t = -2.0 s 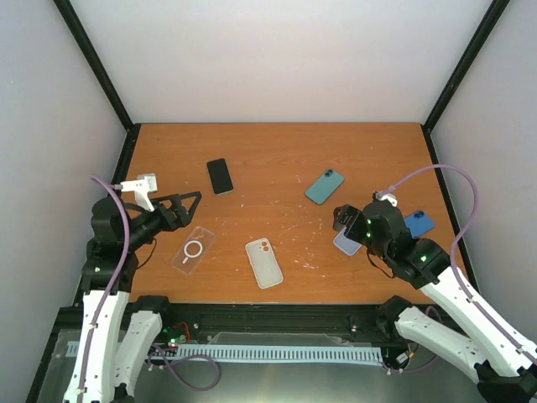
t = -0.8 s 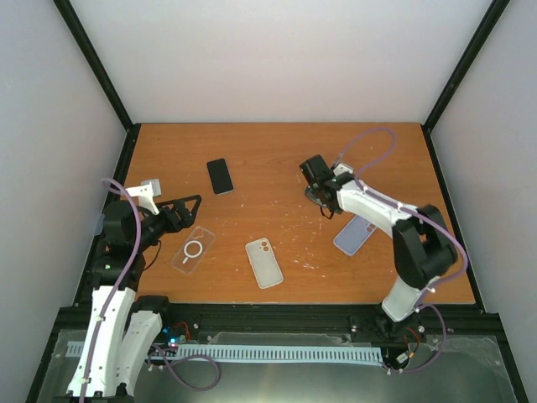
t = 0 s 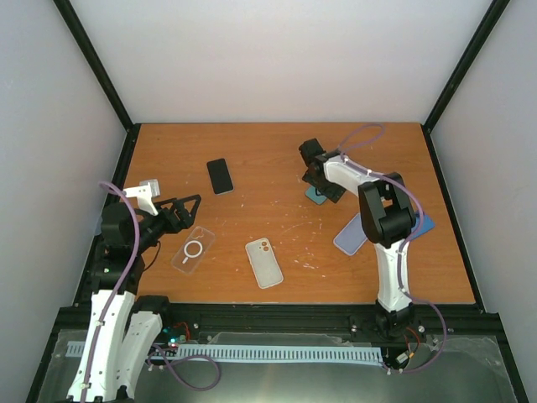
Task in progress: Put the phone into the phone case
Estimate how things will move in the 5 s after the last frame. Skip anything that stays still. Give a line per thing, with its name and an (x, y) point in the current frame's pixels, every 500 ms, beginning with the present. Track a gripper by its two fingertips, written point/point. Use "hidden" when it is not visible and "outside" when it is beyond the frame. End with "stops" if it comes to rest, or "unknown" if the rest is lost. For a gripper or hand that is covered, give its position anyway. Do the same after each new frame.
teal phone: (325, 186) (325, 186) (324, 190) (323, 202) (316, 223) (295, 231) (269, 229) (251, 224) (248, 227) stops
robot's left gripper: (177, 200)/(199, 197) (177, 200)/(198, 197) (176, 200)/(198, 197) (175, 200)/(197, 195) (194, 210)/(208, 203) (208, 217)/(217, 209) (217, 217)/(223, 211) (236, 222)/(241, 218) (238, 220)/(240, 219) stops
robot's right gripper: (315, 181)/(336, 196) (314, 183)/(334, 197) (314, 184)/(332, 194) (312, 202)/(332, 206) (305, 225)/(326, 225) (285, 235)/(304, 232) (260, 235)/(278, 229) (244, 230)/(261, 222) (240, 232)/(258, 225) (240, 235)/(260, 225) (238, 242)/(252, 232)

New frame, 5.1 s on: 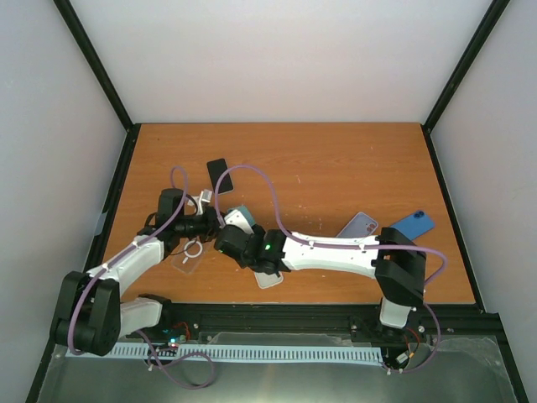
teal phone: (248, 229) (247, 234) (266, 241) (265, 252) (264, 257) (260, 258) (260, 256) (262, 254) stops
robot's left gripper: (237, 222)/(237, 221) (236, 225)/(238, 222) (228, 226)/(238, 212) (227, 245)/(236, 234) (234, 250)/(242, 241) (238, 255)/(246, 246) (244, 255)/(251, 248) (247, 254)/(253, 248) (246, 251)/(253, 246) stops
robot's right gripper: (238, 242)/(251, 233) (246, 237)/(248, 236) (270, 244)/(271, 243) (270, 252)/(271, 252) (268, 256)/(269, 256) (263, 257)/(265, 257) (268, 255)/(269, 255) (266, 255)/(268, 255) (268, 255)/(269, 255) (268, 255)/(270, 255) (275, 257)/(283, 257)

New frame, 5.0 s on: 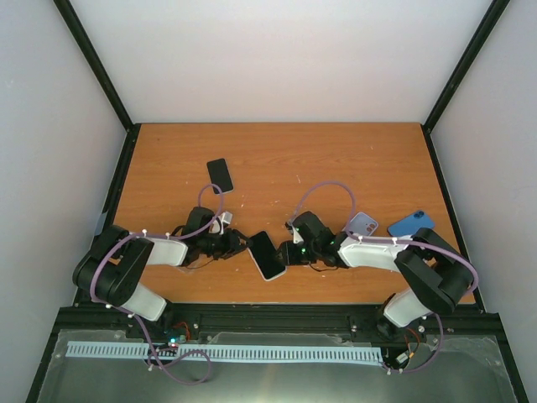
teal phone: (266, 255) (266, 255) (259, 257) (255, 258) (252, 258) (251, 258) (250, 258) (252, 258) (257, 248) (259, 239) (259, 240)
white phone case: (266, 256) (266, 256) (259, 258) (256, 258) (254, 258) (253, 258) (253, 258) (254, 259) (258, 249) (260, 240) (259, 240)
robot's left gripper: (246, 247)/(253, 243) (246, 248)/(253, 243) (245, 251)/(251, 247) (243, 253)/(249, 248) (242, 255)/(249, 250) (242, 256)/(249, 250) (242, 256)/(248, 251) (242, 258)/(249, 252) (243, 246)/(252, 239) (250, 241)/(251, 240) (252, 243)/(252, 243)
robot's right gripper: (275, 257)/(283, 257) (265, 256)/(278, 256) (259, 255)/(270, 259) (253, 249)/(262, 255) (253, 249)/(259, 254) (253, 250)/(258, 253) (254, 250)/(256, 251) (257, 252)/(258, 252) (264, 243)/(266, 243) (265, 233)/(266, 233) (265, 233)/(269, 233)

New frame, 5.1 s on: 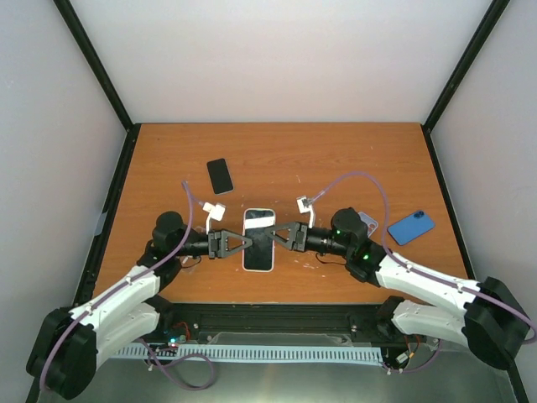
teal phone: (258, 240) (260, 244) (262, 252) (260, 254) (261, 244) (260, 234) (262, 232) (267, 228) stops
white phone case: (258, 240) (260, 245) (262, 253) (260, 254) (261, 244) (260, 234) (262, 232) (267, 228) stops
robot's left gripper: (252, 242)/(252, 243) (252, 245)/(252, 246) (249, 227)/(250, 232) (253, 229)/(253, 229) (250, 219)/(250, 220) (245, 209)/(246, 209) (244, 209)/(245, 209) (228, 213)/(242, 210) (219, 221)/(237, 218) stops
robot's right gripper: (266, 231)/(269, 231) (269, 224)/(270, 224) (271, 236)/(272, 236) (268, 237)/(268, 236) (269, 246)/(273, 245) (271, 252)/(273, 252) (273, 252)/(274, 252) (279, 249)/(281, 249) (275, 239)/(277, 240) (271, 238)/(273, 239) (273, 234)/(290, 241)

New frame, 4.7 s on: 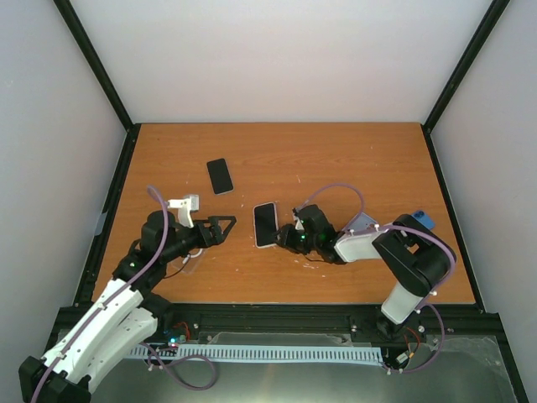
blue phone: (411, 228) (411, 228) hidden (411, 228) (410, 226) (408, 223) (397, 222) (375, 220) (342, 218) (323, 216) (305, 217)
lavender phone case: (356, 233) (356, 233) (356, 233) (356, 233) (356, 233) (356, 233) (350, 234) (334, 237) (307, 244) (297, 249) (297, 249)
robot's left gripper: (216, 222)/(235, 219) (215, 222)/(234, 220) (215, 223)/(235, 221) (216, 224)/(235, 222) (216, 224)/(236, 222) (216, 223)/(236, 222) (216, 224)/(236, 222) (217, 224)/(237, 222) (220, 229)/(240, 223) (235, 222)/(250, 215) (248, 222)/(260, 215)
robot's right gripper: (270, 237)/(277, 240) (286, 223)/(310, 235) (365, 222)/(387, 244) (390, 223)/(411, 244) (392, 220)/(411, 240) (394, 220)/(410, 237) (383, 221)/(401, 235) (358, 218)/(377, 229) (328, 222)/(348, 228) (311, 224)/(331, 227) (296, 225)/(315, 226)

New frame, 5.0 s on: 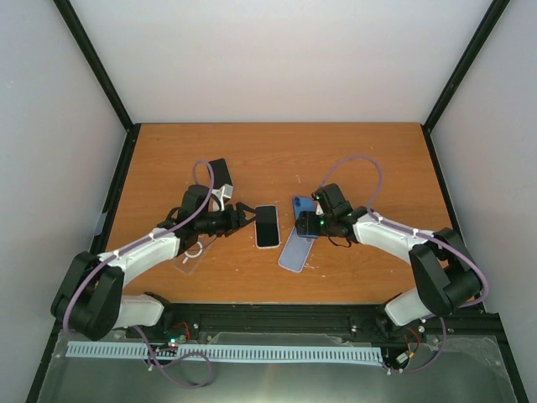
blue phone: (305, 217) (277, 222) (269, 223) (266, 238) (265, 247) (265, 247) (264, 248) (265, 248) (265, 247) (265, 242) (281, 232)
robot's left gripper: (248, 222)/(260, 215) (255, 220)/(265, 212) (258, 226)/(264, 219) (261, 223)/(263, 221) (249, 229)/(257, 225) (246, 246)/(255, 242) (249, 250)/(257, 246) (249, 252)/(257, 248) (256, 248)/(258, 247) (253, 244)/(254, 244) (271, 235)/(273, 235)
robot's right gripper: (296, 225)/(316, 226) (272, 232)/(291, 231) (263, 232)/(281, 232) (263, 232)/(276, 231) (274, 237)/(287, 238) (272, 245)/(282, 249) (267, 241)/(275, 244) (273, 247)/(280, 250) (274, 251)/(279, 253) (279, 243)/(289, 245) (313, 245)/(323, 249)

